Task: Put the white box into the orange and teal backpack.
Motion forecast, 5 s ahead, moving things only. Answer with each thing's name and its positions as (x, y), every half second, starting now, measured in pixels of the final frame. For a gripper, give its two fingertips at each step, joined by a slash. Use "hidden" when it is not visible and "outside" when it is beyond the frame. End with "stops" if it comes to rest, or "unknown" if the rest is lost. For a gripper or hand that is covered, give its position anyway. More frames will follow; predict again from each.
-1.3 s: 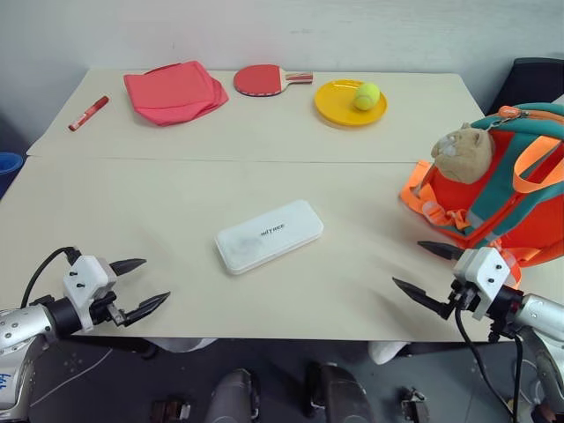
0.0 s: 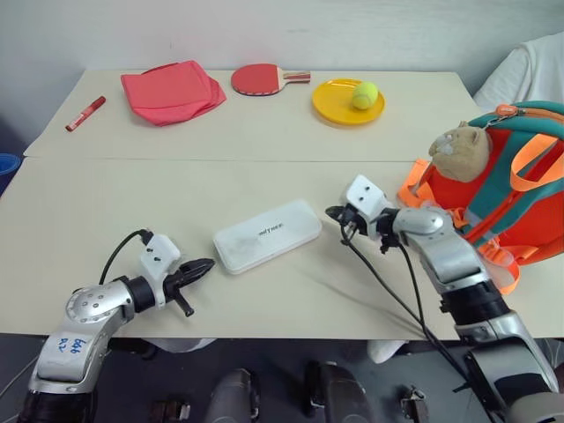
white plastic box: (268, 236) (277, 246) (288, 258) (297, 267) (297, 267) (296, 266) (290, 251) (281, 232) (254, 219) (244, 201) (246, 180)
orange and teal backpack: (507, 187) (507, 187) (507, 187) (507, 187) (507, 187) (507, 187) (507, 187) (505, 186) (498, 181) (472, 188) (432, 202)
beige plush keychain: (464, 154) (464, 154) (464, 154) (464, 154) (464, 154) (464, 154) (464, 154) (460, 153) (444, 145) (413, 164) (373, 201)
left gripper: (214, 261)/(215, 263) (217, 265)/(221, 270) (219, 271)/(226, 278) (221, 272)/(233, 276) (238, 266)/(252, 257) (260, 267)/(272, 260) (261, 259)/(269, 255) (249, 249)/(255, 246) (226, 235)/(231, 233) (216, 219)/(221, 217) (215, 202)/(220, 199)
right gripper: (324, 211)/(327, 210) (333, 233)/(335, 231) (348, 258)/(350, 256) (359, 276)/(361, 273) (354, 266)/(355, 264) (349, 265)/(350, 262) (381, 268)/(398, 259) (434, 260)/(479, 244) (422, 212)/(464, 197) (407, 211)/(442, 195) (389, 241)/(416, 224)

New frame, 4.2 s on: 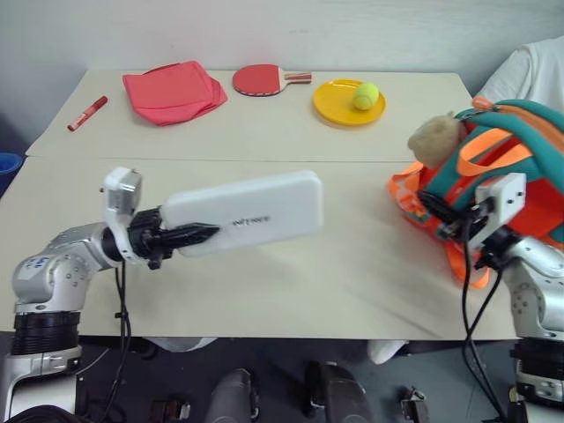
white plastic box: (243, 213) (245, 192) (247, 171) (265, 175) (282, 183) (300, 191) hidden hidden hidden hidden hidden
orange and teal backpack: (495, 179) (456, 194) (417, 208) (404, 217) (407, 216) (410, 216) (405, 216) (398, 214) (402, 208) stops
beige plush keychain: (437, 142) (397, 179) (357, 215) (344, 237) (346, 236) (347, 234) (328, 232) (315, 226) (317, 211) (324, 207) (303, 218)
left gripper: (217, 230)/(221, 228) (216, 212)/(220, 210) (215, 195)/(220, 192) (232, 194)/(237, 195) (252, 195)/(255, 202) (272, 197)/(274, 208) (288, 186)/(289, 208) (291, 171)/(290, 206) (300, 188)/(301, 234) (301, 202)/(306, 219) (284, 211)/(289, 229)
right gripper: (418, 192)/(458, 178) (400, 223)/(432, 207) (382, 254)/(405, 235) (372, 266)/(394, 248) (372, 267)/(394, 249) (372, 268)/(394, 249) (362, 264)/(385, 246) (355, 258)/(377, 241) (352, 253)/(375, 236) (352, 257)/(374, 240) (361, 257)/(388, 240)

